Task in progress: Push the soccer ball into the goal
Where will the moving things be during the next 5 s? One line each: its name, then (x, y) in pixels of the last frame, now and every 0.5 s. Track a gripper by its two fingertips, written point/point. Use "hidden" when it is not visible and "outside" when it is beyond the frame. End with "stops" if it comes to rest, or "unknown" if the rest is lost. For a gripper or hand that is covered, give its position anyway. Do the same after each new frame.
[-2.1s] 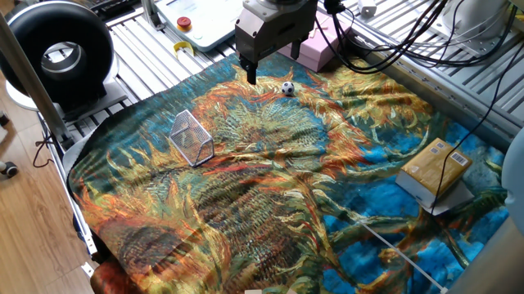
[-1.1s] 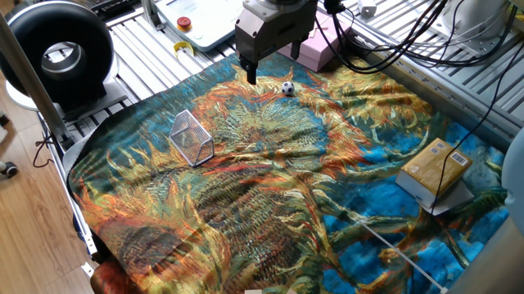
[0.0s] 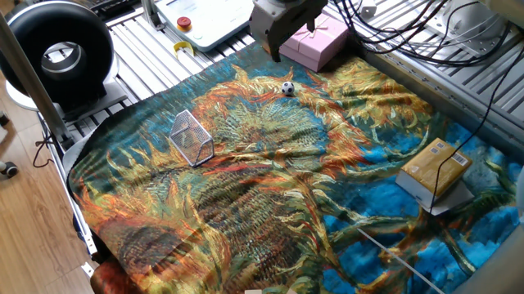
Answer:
gripper: (294, 46)/(297, 44) (289, 57)/(291, 55) (274, 48)/(276, 45) (255, 33)/(256, 30) (245, 43)/(247, 41) (225, 56)/(228, 56) (230, 61)/(234, 61) (237, 67)/(241, 66) (257, 67)/(260, 66) (258, 59)/(261, 57) (255, 59)/(258, 58)

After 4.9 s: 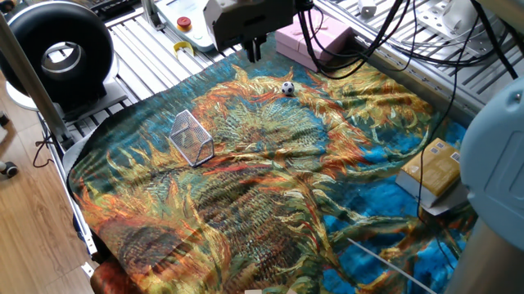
gripper: (255, 60)/(258, 59) (254, 57)/(258, 56) (255, 55)/(258, 54) (261, 51)/(264, 50) (275, 39)/(278, 39) (299, 21)/(302, 20) (317, 10)/(319, 9) (311, 11)/(313, 10) (299, 18)/(301, 17) (297, 21)/(299, 20) (299, 24)/(302, 22)

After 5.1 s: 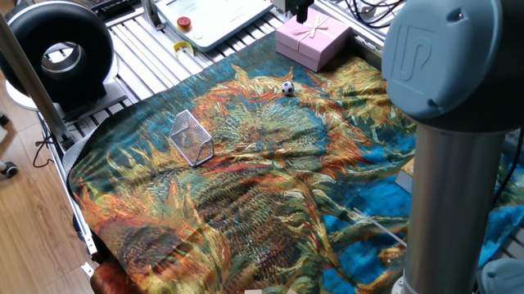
gripper: (301, 24)/(303, 23) (303, 24)/(306, 23) (300, 30)/(303, 29) (296, 41)/(298, 40) (293, 54)/(295, 53) (292, 61)/(294, 60) (297, 67)/(298, 66) (296, 74)/(298, 73) (292, 81)/(294, 80) stops

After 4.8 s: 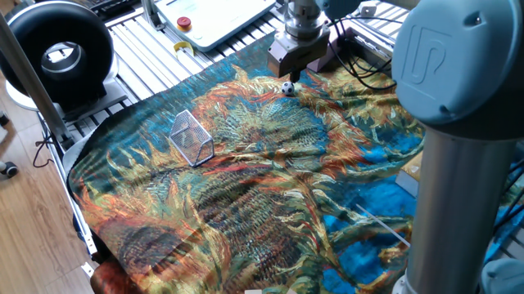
gripper: (292, 83)/(294, 82) (291, 83)/(293, 82) (289, 83)/(292, 82) (293, 80)/(296, 79) (295, 81)/(297, 80) (296, 80)/(298, 79) (297, 78)/(299, 77) (299, 77)/(301, 76) (303, 80)/(305, 79) (309, 82)/(311, 81) (305, 86)/(308, 85)

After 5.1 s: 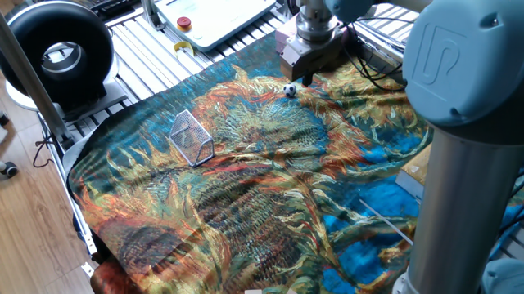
black and white soccer ball: (289, 90) (286, 88) (283, 86) (280, 85) (281, 84) (282, 84) (278, 85) (272, 86) (267, 85) stops
gripper: (305, 86)/(307, 85) (299, 89)/(302, 88) (295, 90)/(297, 89) (296, 88)/(298, 87) (298, 83)/(300, 82) (291, 83)/(293, 82) (286, 85)/(288, 84) (281, 86)/(284, 85) (277, 87)/(279, 86) (273, 87)/(275, 86) (278, 80)/(280, 79)

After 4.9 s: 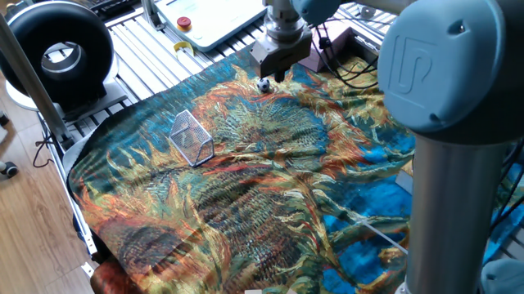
black and white soccer ball: (263, 84) (263, 84) (263, 84) (258, 88) (251, 92) (241, 95) (233, 96) stops
gripper: (278, 82)/(280, 81) (276, 77)/(278, 76) (269, 80)/(271, 79) (262, 84)/(264, 83) (257, 89)/(259, 88) (249, 91)/(251, 90) (242, 93)/(244, 93) (238, 89)/(240, 88) (231, 83)/(234, 82) stops

